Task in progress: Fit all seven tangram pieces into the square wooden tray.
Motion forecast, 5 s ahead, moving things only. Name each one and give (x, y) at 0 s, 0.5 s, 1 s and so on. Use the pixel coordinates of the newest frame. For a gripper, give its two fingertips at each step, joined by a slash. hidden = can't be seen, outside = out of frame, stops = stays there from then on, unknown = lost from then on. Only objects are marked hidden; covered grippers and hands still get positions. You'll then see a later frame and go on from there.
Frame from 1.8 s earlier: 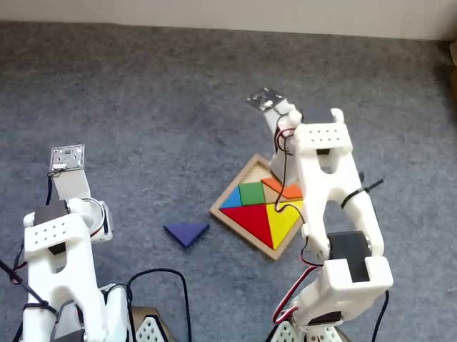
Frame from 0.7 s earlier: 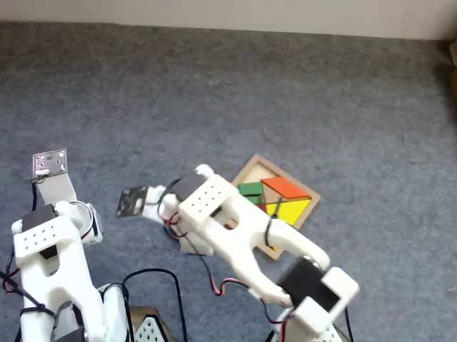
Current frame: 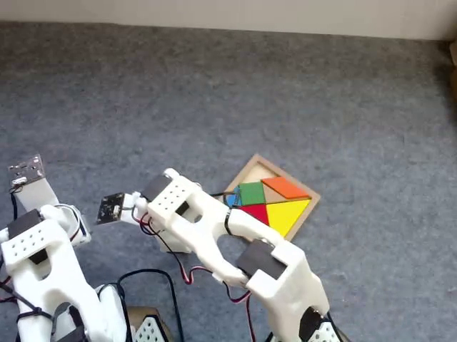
purple triangle tangram piece: hidden hidden hidden hidden hidden hidden hidden hidden (194, 216) (241, 182) (257, 185)
right gripper: (181, 242)/(186, 225) (179, 238)/(185, 223) (177, 236)/(185, 222) (174, 237)/(189, 222) (172, 237)/(192, 222) (173, 236)/(193, 223) (175, 236)/(193, 223) (177, 233)/(193, 222) (185, 219)/(202, 208) (231, 179)/(250, 177) (251, 175)/(270, 181)

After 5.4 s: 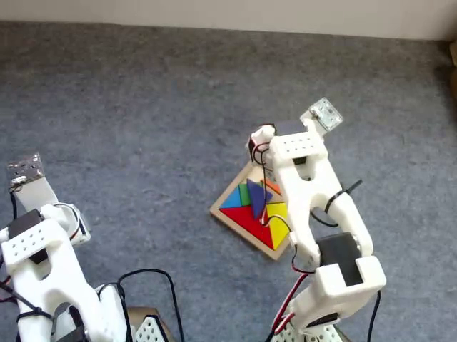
purple triangle tangram piece: (258, 197) hidden hidden (259, 194) (258, 193) hidden hidden hidden (261, 172) (260, 175) (260, 175)
right gripper: (260, 170)/(278, 185) (261, 193)/(274, 197) (258, 210)/(267, 208) (270, 208)/(278, 206) (279, 197)/(286, 195) (272, 190)/(280, 188) (265, 183)/(273, 182) (267, 179)/(275, 178) (274, 175)/(282, 174) (262, 182)/(270, 180) (266, 186)/(274, 185)

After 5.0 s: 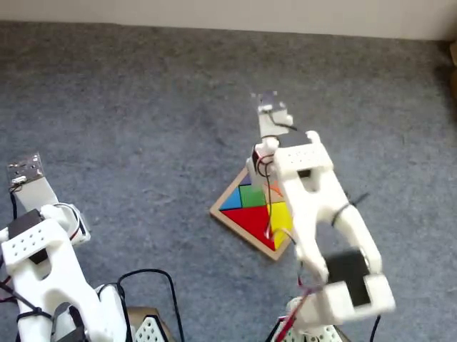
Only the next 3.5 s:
left gripper: (61, 249)/(69, 245) (78, 242)/(85, 240) (94, 236)/(101, 235) (110, 229)/(117, 230) (115, 237)/(122, 238) (119, 244)/(126, 246) stops
right gripper: (266, 186)/(274, 185) (281, 199)/(290, 198) (296, 212)/(306, 212) (311, 225)/(321, 225) (313, 235)/(322, 235) (314, 245)/(322, 245) stops

